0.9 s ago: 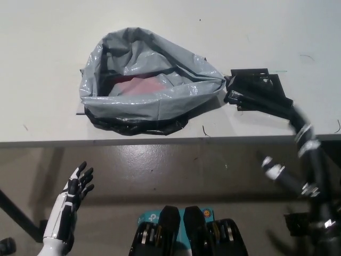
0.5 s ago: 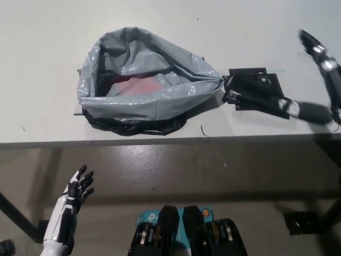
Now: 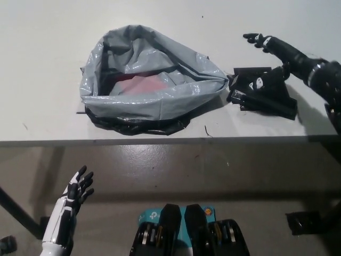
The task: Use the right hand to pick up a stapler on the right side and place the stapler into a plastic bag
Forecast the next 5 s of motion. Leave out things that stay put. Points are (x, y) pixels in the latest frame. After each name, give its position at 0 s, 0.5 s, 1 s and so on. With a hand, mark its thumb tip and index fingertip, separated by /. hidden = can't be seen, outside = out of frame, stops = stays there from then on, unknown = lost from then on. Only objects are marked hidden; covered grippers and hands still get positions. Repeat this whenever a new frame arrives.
black stapler: (259, 98) (259, 98) (259, 98) (260, 98) (263, 101) (272, 96) (277, 89) (267, 41) (233, 9) (171, 20) (133, 40)
left hand: (74, 185)/(85, 167) (79, 186)/(90, 167) (79, 188)/(90, 170) (79, 187)/(89, 169) (80, 187)/(90, 169) (85, 188)/(90, 170) (87, 191)/(90, 172) (87, 193)/(90, 174) (88, 195)/(90, 176) (93, 199)/(95, 178) (101, 199)/(100, 177)
right hand: (248, 86)/(244, 36) (253, 115)/(247, 72) (251, 115)/(246, 76) (249, 110)/(251, 78) (249, 102)/(259, 80) (266, 85)/(266, 78) (280, 70)/(274, 70) (277, 26)/(271, 26) (244, 0)/(238, 0) (172, 1)/(174, 6) (129, 19)/(141, 26)

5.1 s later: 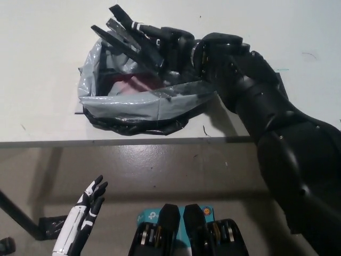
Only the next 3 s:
black stapler: (131, 43) (123, 55) stops
gray and black plastic bag: (145, 83) (139, 78) (137, 74) stops
left hand: (102, 198)/(101, 177) (105, 198)/(104, 177) (107, 197)/(107, 175) (108, 192)/(109, 170) (105, 183)/(109, 162) (105, 170)/(110, 151) (105, 167)/(107, 147)
right hand: (127, 25)/(140, 31) (134, 30)/(145, 16) (141, 22)/(156, 5) (169, 23)/(193, 1) (216, 91)/(233, 43) (236, 174)/(256, 126) (240, 176)/(261, 140)

